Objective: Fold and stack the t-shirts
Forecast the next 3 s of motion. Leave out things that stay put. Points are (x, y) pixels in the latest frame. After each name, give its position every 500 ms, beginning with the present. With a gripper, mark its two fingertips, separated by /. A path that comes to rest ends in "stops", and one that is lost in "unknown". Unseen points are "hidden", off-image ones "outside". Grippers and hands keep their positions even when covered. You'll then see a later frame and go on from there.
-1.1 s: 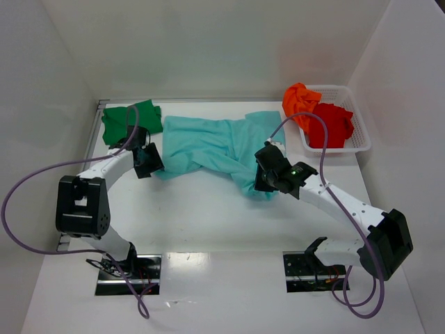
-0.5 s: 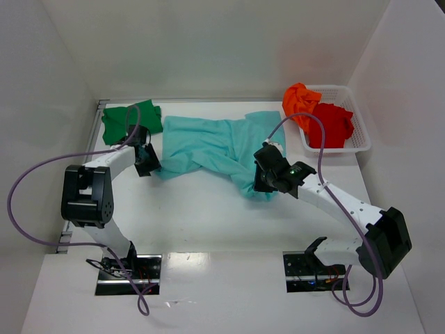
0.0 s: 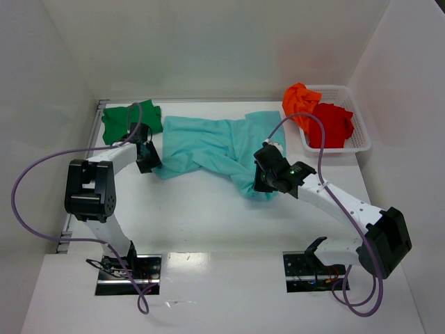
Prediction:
turquoise t-shirt: (222, 148) (222, 148) (221, 145) (221, 146) (221, 157) (221, 163) (221, 163)
robot's left gripper: (151, 171)/(159, 167) (156, 166)/(156, 166) (146, 136)/(146, 136) (146, 161)/(146, 161) (140, 173)/(160, 168) (141, 148)/(162, 142) (148, 137)/(166, 131)
robot's right gripper: (255, 187)/(255, 187) (255, 186)/(255, 186) (264, 143)/(264, 143) (277, 156)/(277, 156) (264, 172)/(281, 181) (256, 146)/(276, 154) (259, 125)/(279, 132)

